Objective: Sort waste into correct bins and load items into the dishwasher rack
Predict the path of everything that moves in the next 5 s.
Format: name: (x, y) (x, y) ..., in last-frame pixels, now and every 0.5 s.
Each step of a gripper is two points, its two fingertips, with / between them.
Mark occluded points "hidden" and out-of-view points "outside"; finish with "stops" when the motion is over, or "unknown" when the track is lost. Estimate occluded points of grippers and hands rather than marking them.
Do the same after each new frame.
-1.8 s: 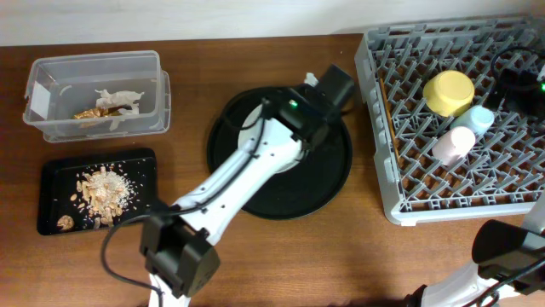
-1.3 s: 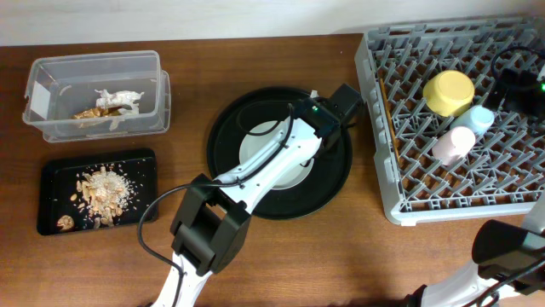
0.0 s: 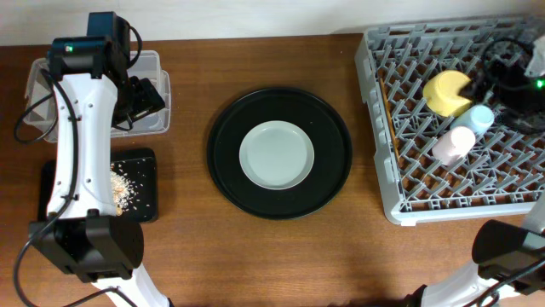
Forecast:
pale grey plate: (277, 154) (277, 154) (277, 154) (277, 154) (285, 149) (328, 122) (370, 96) (404, 73) (405, 68) (406, 65) (403, 63)
robot's right gripper: (453, 89)/(487, 114) (329, 121)/(369, 119) (297, 138)/(327, 137) (305, 155)/(318, 157) (312, 160)/(312, 160) (371, 110)/(371, 110) (458, 70)/(458, 70) (436, 72)/(436, 72) (417, 41)/(439, 47) (482, 59)/(482, 59) (424, 59)/(424, 59)

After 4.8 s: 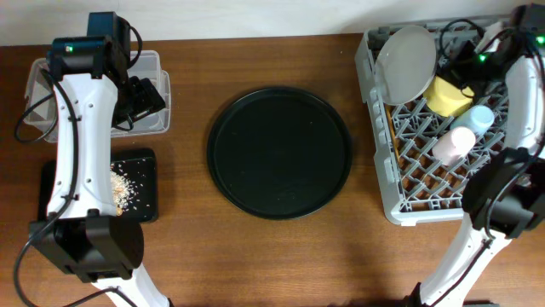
pale grey plate: (405, 65) (400, 60) (395, 55) stops
robot's right gripper: (436, 72)/(436, 72) (428, 43)/(428, 43) (435, 121)/(443, 122) (384, 214)/(427, 211) (378, 208)/(421, 203) (361, 222)/(400, 204) (358, 202)/(398, 181) (384, 186)/(426, 185) (389, 186)/(433, 185) stops

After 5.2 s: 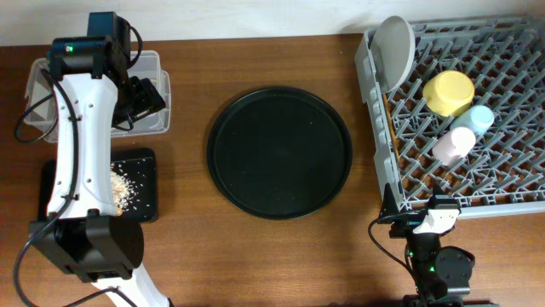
robot's left gripper: (109, 134)/(151, 112) (99, 147)/(145, 122) (123, 177)/(169, 156) (151, 198)/(192, 188) (152, 196)/(193, 192) (149, 196)/(194, 196) (142, 196)/(188, 195) stops

